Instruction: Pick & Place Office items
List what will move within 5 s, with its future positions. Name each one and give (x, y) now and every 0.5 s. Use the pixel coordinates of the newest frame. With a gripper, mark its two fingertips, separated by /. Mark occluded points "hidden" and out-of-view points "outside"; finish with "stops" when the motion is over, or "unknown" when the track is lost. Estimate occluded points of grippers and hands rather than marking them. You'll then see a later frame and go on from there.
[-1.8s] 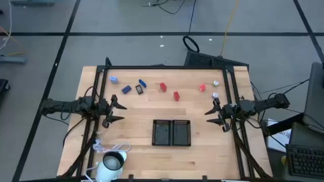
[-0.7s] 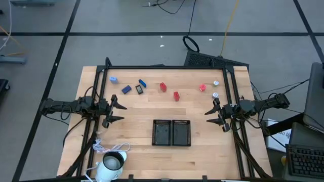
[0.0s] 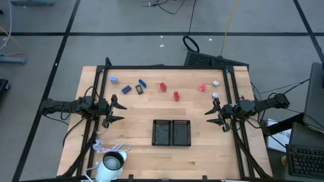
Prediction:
robot's left gripper: (127, 110)/(124, 118) (127, 110)/(124, 118) (127, 110)/(124, 118) (127, 110)/(124, 118) (127, 110)/(124, 118) (127, 110)/(124, 118) (127, 110)/(124, 118) (126, 107)/(124, 115) (122, 90)/(124, 96) (111, 78)/(118, 81) (110, 74)/(116, 80)

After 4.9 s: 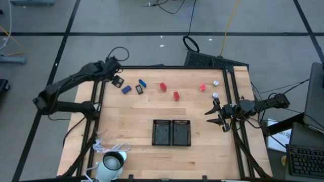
robot's left gripper: (109, 74)/(116, 78) (108, 77)/(115, 81) (109, 78)/(118, 81) (108, 78)/(116, 80) (110, 80)/(118, 83) (112, 81)/(120, 84) (112, 80)/(120, 84) (113, 77)/(121, 81) (113, 77)/(121, 81) (114, 80)/(122, 83) (115, 81)/(123, 84)

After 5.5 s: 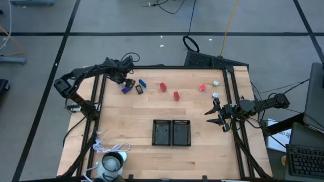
light blue stamp: (121, 84) (126, 86) (130, 87) (134, 88) (139, 89) (139, 90) hidden hidden (148, 96) hidden hidden
small black box: (139, 89) (139, 89) (140, 90) (142, 90) (144, 90) (145, 90) (146, 89) stops
robot's left gripper: (119, 83)/(127, 86) (124, 85)/(131, 88) (132, 87)/(139, 91) (138, 88)/(142, 94) (140, 83)/(141, 92) (140, 86)/(139, 94) (139, 87)/(139, 92) (139, 87)/(140, 91) (150, 98)/(150, 103) (159, 112)/(159, 117) (160, 121)/(160, 126)

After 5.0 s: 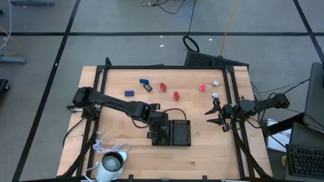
robot's left gripper: (160, 121)/(160, 126) (159, 123)/(159, 127) (159, 123)/(159, 127) (159, 122)/(159, 127) (158, 123)/(159, 128) (159, 121)/(160, 128) (156, 104)/(156, 112) (134, 90)/(137, 95) (125, 91)/(130, 99) (126, 93)/(131, 102) (129, 96)/(131, 100)

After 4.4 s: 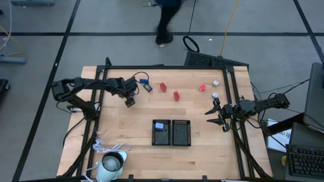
dark blue box: hidden hidden hidden (148, 91) (157, 102) (157, 100) (157, 95) (164, 99) (163, 100) stops
robot's left gripper: (126, 93)/(131, 101) (128, 96)/(131, 100) (131, 91)/(133, 95) (146, 89)/(147, 94) (158, 102)/(158, 107) (155, 97)/(156, 103) (154, 93)/(155, 98) (161, 95)/(162, 99) (158, 94)/(159, 98) (160, 98)/(160, 102) (161, 99)/(162, 103)
robot's right gripper: (206, 121)/(204, 116) (206, 121)/(204, 116) (206, 121)/(204, 116) (206, 121)/(204, 116) (207, 117)/(205, 111) (205, 101)/(206, 97) (189, 102)/(191, 97) (169, 104)/(170, 99) (163, 103)/(165, 98) stops

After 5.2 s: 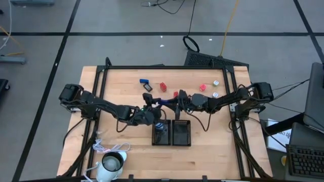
dark blue box: (164, 102) (168, 112) (177, 126) (180, 129) stops
robot's left gripper: (161, 99)/(162, 105) (156, 99)/(158, 108) (146, 89)/(147, 96) (146, 90)/(147, 96) (146, 90)/(147, 95) (143, 87)/(146, 91) (141, 79)/(147, 86) (139, 78)/(145, 84) (143, 83)/(148, 88) (143, 80)/(147, 85) (144, 83)/(145, 84)
robot's right gripper: (164, 103)/(164, 102) (170, 113)/(170, 112) (180, 130)/(180, 129) (181, 130)/(181, 127) (178, 129)/(177, 124) (177, 118)/(176, 112) (183, 104)/(183, 97) (186, 104)/(186, 98) stops

